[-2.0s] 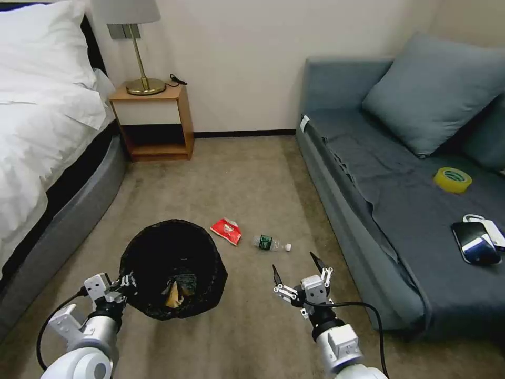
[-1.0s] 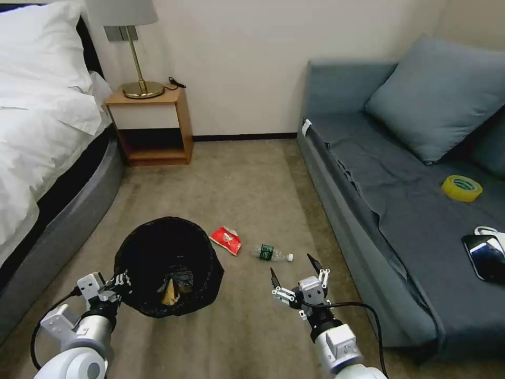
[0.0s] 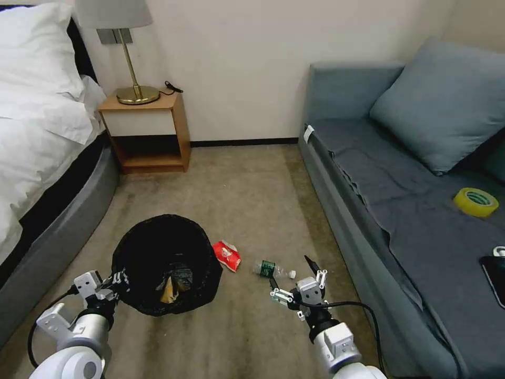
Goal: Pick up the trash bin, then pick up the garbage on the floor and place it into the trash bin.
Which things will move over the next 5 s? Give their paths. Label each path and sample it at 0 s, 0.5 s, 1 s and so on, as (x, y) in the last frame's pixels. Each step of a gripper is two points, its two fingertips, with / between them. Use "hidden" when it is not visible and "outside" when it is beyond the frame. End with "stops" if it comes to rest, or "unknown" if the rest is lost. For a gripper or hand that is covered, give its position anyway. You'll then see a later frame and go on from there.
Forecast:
trash bin with black liner: (166, 265) (166, 265) (162, 263) (159, 261) (163, 261) (159, 265) (155, 266) (152, 267) (150, 268) (154, 268) (158, 268)
clear plastic bottle with green label: (274, 270) (275, 285) (276, 293) (276, 296) (276, 296) (276, 296) (276, 297) (276, 298) (275, 291) (267, 253) (260, 215)
red and white wrapper: (225, 256) (225, 268) (224, 276) stops
robot's left gripper: (124, 266)/(126, 265) (124, 265)/(125, 264) (122, 264)/(123, 263) (116, 262)/(117, 262) (121, 263)/(122, 262) (115, 266)/(117, 266) (109, 268)/(111, 267) (106, 270)/(107, 269) (107, 271)/(108, 270) (109, 271)/(110, 270) (118, 271)/(119, 270)
robot's right gripper: (307, 259)/(271, 273) (303, 261)/(268, 276) (296, 261)/(266, 279) (295, 258)/(274, 281) (281, 277)/(269, 303) (281, 286)/(273, 313) (284, 286)/(277, 311) (284, 290)/(278, 309) (283, 295)/(281, 301) (285, 267)/(284, 269) (260, 215)/(259, 216)

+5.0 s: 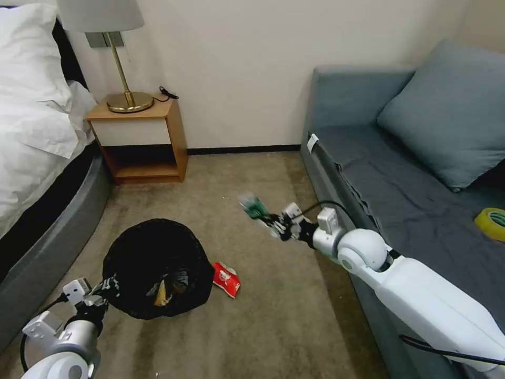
trash bin with black liner: (158, 268) (168, 268) (178, 268) (180, 268) (178, 267) (176, 266) (174, 266) (172, 266) stops
clear plastic bottle with green label: (260, 215) (213, 227) (167, 239) (152, 254) (157, 272) (159, 282) (155, 281) (151, 281) stops
robot's left gripper: (118, 271)/(119, 270) (132, 268)/(133, 267) (139, 268)/(141, 267) (141, 267)/(142, 267) (139, 267)/(140, 266) (135, 266)/(136, 265) (132, 267)/(133, 266) (130, 267)/(132, 266) stops
robot's right gripper: (260, 215)/(259, 216) (211, 208)/(209, 211) (171, 243)/(169, 246) (161, 271)/(159, 274) (177, 266)/(165, 284) (217, 239)/(192, 270) (278, 219)/(245, 240) (323, 244)/(285, 257) (334, 255)/(294, 264) (332, 254)/(293, 264) (329, 255)/(290, 265)

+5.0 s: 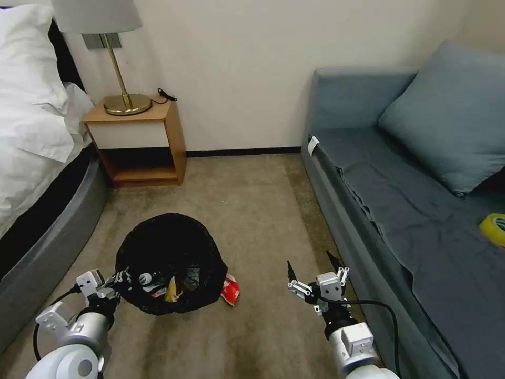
trash bin with black liner: (170, 264) (165, 263) (162, 262) (160, 260) (160, 263) (157, 266) (155, 269) (153, 271) (148, 267) (149, 265) (151, 264)
clear plastic bottle with green label: (150, 279) (145, 279) (142, 279) (140, 276) (140, 279) (139, 282) (137, 285) (134, 287) (129, 284) (131, 282) (133, 280)
red and white wrapper: (223, 287) (222, 301) (220, 318) (219, 328) stops
robot's left gripper: (128, 265)/(130, 264) (123, 265)/(124, 264) (118, 265)/(120, 264) (117, 261)/(119, 260) (118, 265)/(119, 264) (116, 268)/(117, 267) (114, 271)/(115, 270) (112, 275)/(113, 274) (106, 269)/(108, 268) stops
robot's right gripper: (329, 255)/(290, 265) (326, 255)/(288, 265) (319, 256)/(282, 267) (297, 256)/(265, 273) (270, 269)/(245, 288) (257, 282)/(237, 303) (255, 302)/(236, 324) (247, 313)/(228, 337) (230, 312)/(211, 337) (229, 316)/(210, 341) (245, 305)/(227, 328)

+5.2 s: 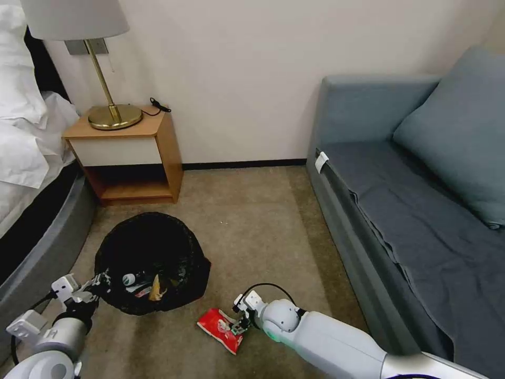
trash bin with black liner: (151, 263) (148, 262) (147, 264) (143, 266) (143, 266) (144, 265) (145, 265) (144, 266) (153, 266) (169, 266) (180, 265)
clear plastic bottle with green label: (133, 280) (131, 278) (129, 280) (126, 282) (125, 282) (126, 282) (127, 281) (126, 282) (134, 282) (150, 280) (161, 280)
red and white wrapper: (221, 330) (228, 322) (234, 322) (234, 323) (236, 319) (239, 311) (244, 301) (254, 287) (260, 245) (236, 201) (195, 209)
robot's left gripper: (109, 266)/(111, 265) (105, 265)/(106, 264) (104, 267)/(105, 266) (101, 270)/(102, 269) (99, 270)/(100, 269) (101, 268)/(102, 267) (102, 269)/(103, 268) (99, 269)/(100, 269) (111, 268)/(112, 268) (130, 266)/(131, 265) (143, 264)/(145, 264)
robot's right gripper: (250, 304)/(232, 326) (250, 294)/(232, 315) (252, 296)/(234, 317) (252, 301)/(235, 324) (246, 307)/(238, 317) (244, 304)/(244, 305) (246, 299)/(246, 299) (255, 285)/(255, 285) (277, 237)/(277, 237) (248, 193)/(248, 193) (202, 204)/(202, 204)

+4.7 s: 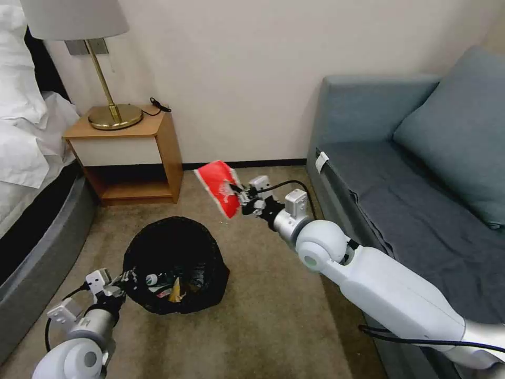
trash bin with black liner: (175, 265) (184, 265) (186, 264) (187, 264) (189, 269) (188, 275) (185, 281) stops
clear plastic bottle with green label: (156, 280) (164, 280) (166, 279) (167, 280) (168, 286) (168, 294) (166, 299) (166, 300) (167, 300) (166, 298) hidden
red and white wrapper: (219, 188) (178, 223) (182, 243) (197, 264) (207, 275) (206, 279) (203, 283) stops
robot's left gripper: (136, 265)/(137, 264) (145, 264)/(146, 264) (146, 264)/(148, 263) (147, 263)/(148, 263) (149, 269)/(151, 268) (148, 282)/(149, 281) (146, 284)/(148, 283) (148, 284)/(150, 283) (147, 286)/(153, 281) (135, 291)/(157, 276) (130, 267)/(164, 258)
robot's right gripper: (232, 187)/(231, 187) (193, 222)/(193, 222) (192, 238)/(188, 242) (204, 236)/(185, 255) (225, 224)/(199, 249) (256, 222)/(226, 242) (300, 223)/(266, 237) (329, 243)/(292, 254) (333, 255)/(294, 263) (337, 260)/(296, 267) (344, 261)/(302, 267)

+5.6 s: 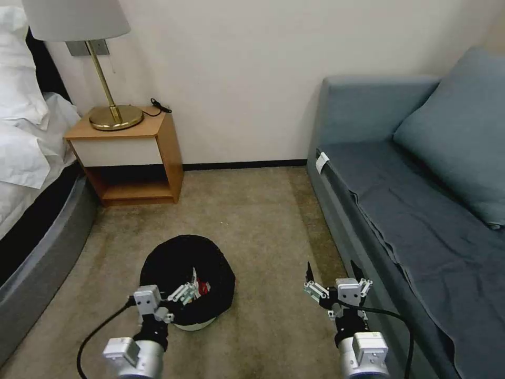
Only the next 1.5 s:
robot's left gripper: (157, 275)/(194, 270) (174, 276)/(212, 274) (169, 272)/(208, 270) (170, 272)/(208, 270)

